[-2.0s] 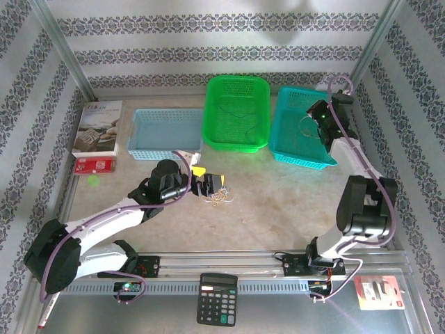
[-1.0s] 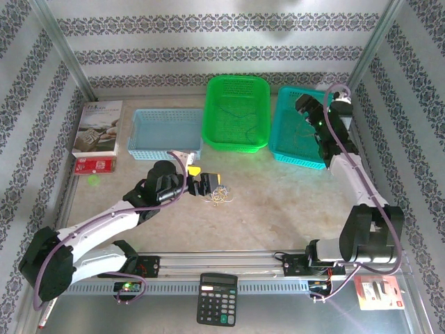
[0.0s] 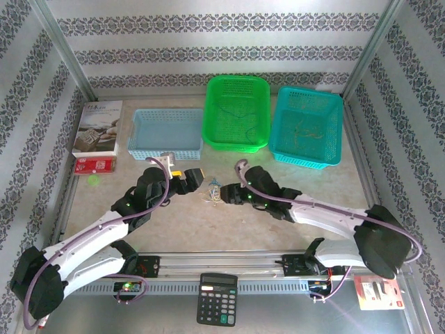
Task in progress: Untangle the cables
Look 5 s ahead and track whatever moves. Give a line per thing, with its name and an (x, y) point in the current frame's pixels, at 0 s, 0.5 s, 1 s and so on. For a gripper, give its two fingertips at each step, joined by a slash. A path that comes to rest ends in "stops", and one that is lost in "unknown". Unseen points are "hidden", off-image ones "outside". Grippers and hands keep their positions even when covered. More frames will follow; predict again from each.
robot's left gripper: (181, 173)/(201, 171) (174, 176)/(195, 173) (174, 177)/(195, 174) (182, 182)/(202, 180) (185, 181)/(205, 180) (187, 178)/(207, 177) (198, 171)/(219, 173) (183, 189)/(206, 191) (182, 190)/(205, 192) (181, 194)/(204, 196) (185, 180)/(208, 181)
robot's right gripper: (222, 190)/(232, 188) (210, 194)/(221, 190) (223, 187)/(223, 187) (227, 179)/(227, 179) (226, 184)/(234, 184) (246, 176)/(254, 177) (234, 188)/(242, 189) (226, 187)/(234, 188) (223, 185)/(231, 185) (229, 181)/(233, 181) (229, 179)/(236, 180)

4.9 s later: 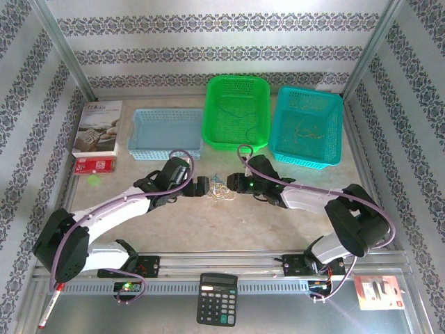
yellow cable: (218, 192) (218, 192) (218, 192) (218, 193) (218, 193) (219, 192) (223, 187) (225, 182) (221, 175) (214, 166) (230, 153)
blue cable: (218, 183) (220, 184) (220, 183) (219, 183) (219, 183) (220, 181) (224, 185) (226, 193) (223, 192) (215, 197) (210, 202)
robot's left gripper: (183, 183)/(206, 184) (193, 183)/(215, 184) (182, 194)/(205, 196) (182, 194)/(205, 196) (182, 194)/(205, 196) (182, 194)/(205, 196) (183, 182)/(206, 184) (193, 178)/(213, 186) (205, 177)/(223, 187) (208, 176)/(226, 185) (208, 184)/(222, 190)
robot's right gripper: (228, 181)/(234, 182) (232, 178)/(239, 179) (231, 181)/(238, 182) (224, 178)/(232, 179) (221, 176)/(228, 177) (227, 176)/(227, 176) (224, 154)/(224, 154) (222, 158)/(223, 158) (217, 152)/(218, 152) (212, 144)/(212, 144) (211, 130)/(211, 130)

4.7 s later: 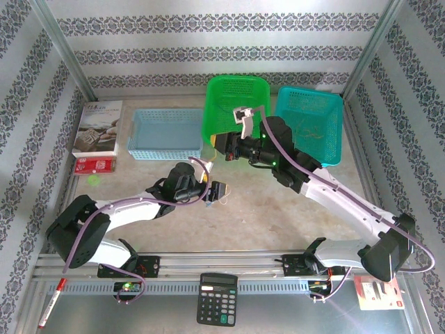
yellow cable: (211, 161) (242, 147) (274, 133) (300, 122) (304, 127) (302, 138) stops
white cable: (217, 196) (215, 198) (213, 199) (211, 200) (211, 200) (211, 199) (211, 199) (211, 198) (211, 198) (214, 195) (220, 186)
blue cable: (211, 200) (209, 202) (208, 204) (207, 206) (207, 206) (207, 206) (207, 206) (207, 206) (207, 206) (211, 203) (218, 192)
robot's left gripper: (210, 178)/(226, 185) (207, 186)/(220, 192) (204, 177)/(223, 186) (204, 170)/(223, 179) (201, 169)/(220, 178) (199, 168)/(218, 176) (194, 170)/(215, 176) (188, 175)/(210, 178) (186, 176)/(207, 177) stops
robot's right gripper: (211, 139)/(211, 139) (215, 123)/(215, 123) (276, 99)/(276, 99) (316, 96)/(316, 96) (321, 103)/(322, 103) (311, 101)/(324, 108) (285, 98)/(297, 104) (228, 171)/(238, 171) (218, 192)/(229, 193) (219, 188)/(220, 188) (229, 169)/(229, 169)

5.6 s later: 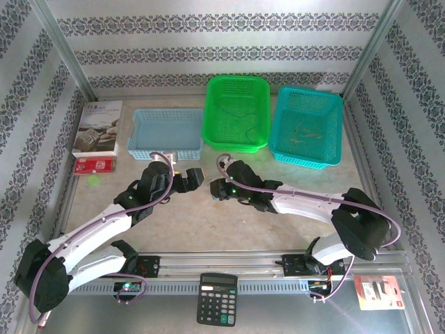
white cable: (219, 187) (214, 194) (211, 197) (211, 196) (211, 196) (220, 182) (218, 178) (216, 179) (217, 181) (217, 185) (219, 185)
blue cable: (217, 193) (210, 198) (208, 200) (208, 200) (208, 200) (221, 188) (221, 187) (219, 187) (221, 189) (220, 192) (220, 193)
robot's left gripper: (180, 174)/(201, 172) (172, 177)/(191, 171) (174, 178)/(193, 172) (177, 181)/(196, 175) (178, 181)/(197, 176) (179, 178)/(197, 173) (183, 166)/(202, 165) (201, 161)/(208, 165) (211, 158)/(216, 162) (216, 158)/(219, 161) (220, 159)/(220, 159)
robot's right gripper: (211, 187)/(216, 186) (192, 194)/(206, 190) (207, 175)/(221, 171) (220, 185)/(230, 184) (220, 187)/(225, 186) (225, 172)/(225, 172) (223, 146)/(223, 145) (221, 151)/(221, 151) (219, 155)/(219, 155) (218, 155)/(218, 155) (218, 153)/(220, 152)

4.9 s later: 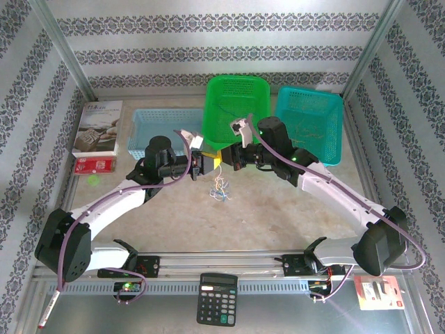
white cable: (219, 186) (217, 183) (216, 180) (216, 169) (209, 163) (208, 164) (212, 167) (216, 170) (218, 170) (218, 166) (222, 168)
blue cable: (220, 193) (216, 192) (216, 190) (217, 175) (211, 170) (209, 173) (214, 174) (218, 175) (220, 173) (219, 164) (218, 173)
robot's left gripper: (220, 160)/(220, 160) (218, 154)/(218, 154) (215, 149)/(215, 149) (216, 131)/(216, 131) (208, 106)/(208, 106) (208, 111)/(208, 111) (211, 126)/(211, 126) (215, 130)/(215, 130) (218, 130)/(218, 130) (218, 129)/(218, 129) (218, 117)/(218, 117)
robot's right gripper: (218, 154)/(218, 154) (230, 162)/(241, 158) (215, 175)/(227, 167) (211, 170)/(221, 166) (225, 173)/(228, 173) (229, 173)/(237, 172) (230, 171)/(241, 167) (215, 183)/(227, 177) (214, 176)/(224, 172) (222, 178)/(222, 178) (230, 182)/(231, 182)

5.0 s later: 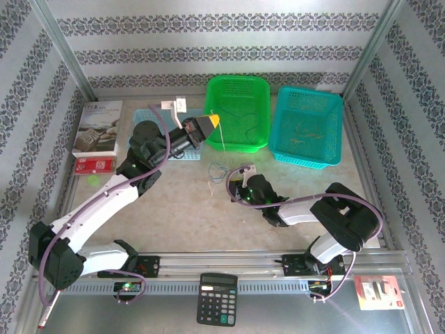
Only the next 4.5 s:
white cable: (222, 168) (219, 172) (216, 177) (213, 181) (223, 170) (234, 160) (225, 141) (217, 121) (211, 99) (186, 110)
blue cable: (218, 173) (216, 180) (215, 188) (214, 196) (225, 188) (235, 180) (241, 184) (248, 188) (249, 184) (211, 164)
robot's left gripper: (218, 117)/(218, 117) (211, 115)/(211, 115) (214, 115)/(214, 115) (217, 115)/(217, 115) (221, 114)/(221, 114) (219, 92)/(219, 92) (198, 53)/(198, 53) (163, 18)/(163, 18) outside outside
robot's right gripper: (230, 181)/(230, 181) (249, 181)/(249, 181) (244, 184)/(253, 184) (230, 181)/(241, 177) (215, 171)/(226, 167) (237, 166)/(239, 166) (248, 176)/(259, 178) stops

